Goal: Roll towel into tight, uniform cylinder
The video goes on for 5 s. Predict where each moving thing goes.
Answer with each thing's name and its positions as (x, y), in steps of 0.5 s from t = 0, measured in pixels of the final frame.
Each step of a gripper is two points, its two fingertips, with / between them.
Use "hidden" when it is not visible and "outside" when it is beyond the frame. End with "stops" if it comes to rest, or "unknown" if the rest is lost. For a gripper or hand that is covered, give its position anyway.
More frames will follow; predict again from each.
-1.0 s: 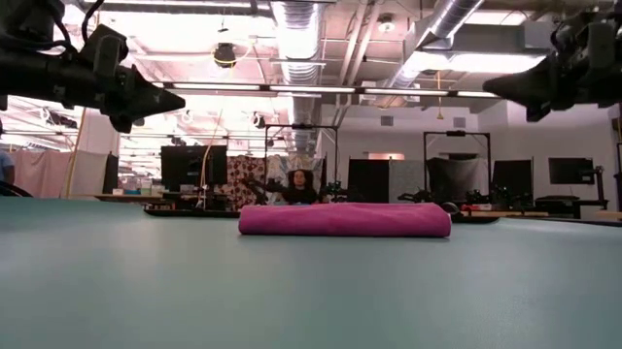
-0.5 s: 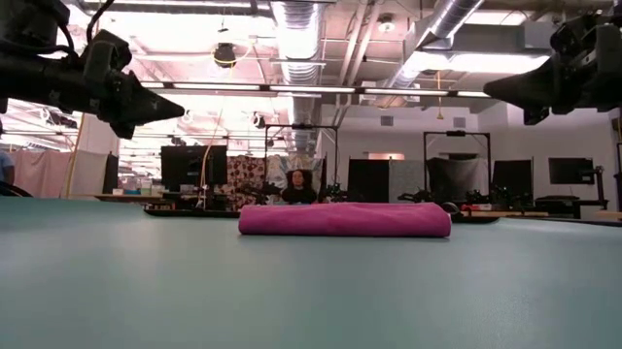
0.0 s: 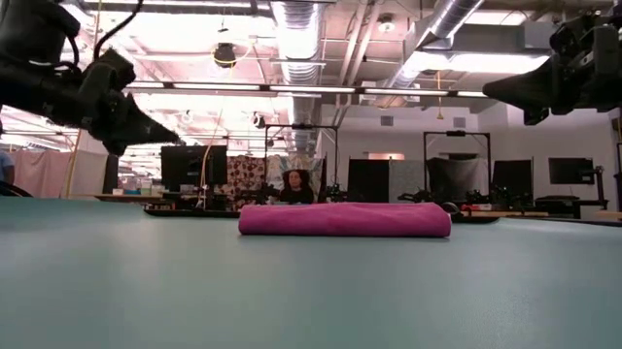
robot's left gripper: (176, 135)/(176, 135) (169, 150)/(169, 150) (169, 105)/(169, 105) stops

